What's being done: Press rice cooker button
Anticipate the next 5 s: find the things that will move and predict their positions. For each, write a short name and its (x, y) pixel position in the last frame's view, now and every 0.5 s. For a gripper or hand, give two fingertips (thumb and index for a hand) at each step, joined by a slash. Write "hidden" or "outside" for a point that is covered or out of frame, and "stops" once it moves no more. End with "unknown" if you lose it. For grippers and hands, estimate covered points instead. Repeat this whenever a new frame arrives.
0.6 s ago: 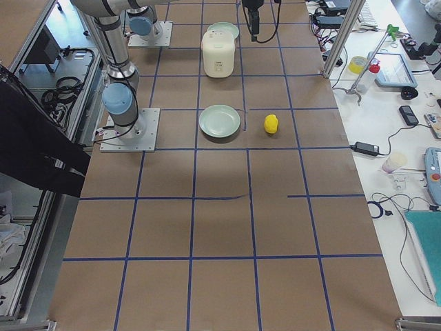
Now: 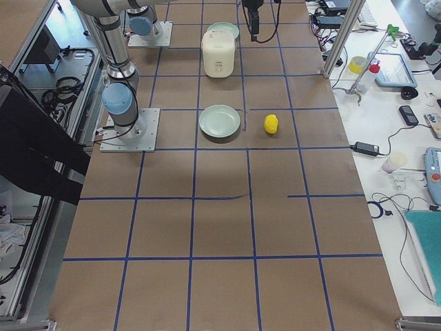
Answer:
black robot gripper: (254, 41)/(254, 40) (247, 37)/(247, 36) (240, 33)/(240, 31) (230, 32)/(230, 30) (216, 35)/(216, 33) (217, 40)/(217, 39) (218, 43)/(218, 41) (218, 44)/(218, 42) stops
passerby's hand: outside outside outside outside (34, 62)/(38, 70) (63, 10)/(60, 13) outside outside outside outside outside

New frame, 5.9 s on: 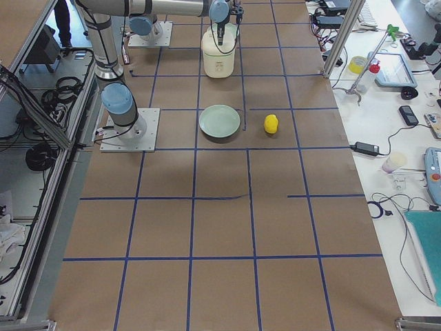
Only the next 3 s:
cream rice cooker: (218, 52) (218, 49) (218, 44) (218, 40) stops
black robot gripper: (220, 46)/(220, 44) (224, 40)/(224, 39) (234, 37)/(234, 36) (245, 37)/(245, 36) (251, 39)/(251, 38) (253, 41)/(253, 40) (252, 43)/(252, 41)

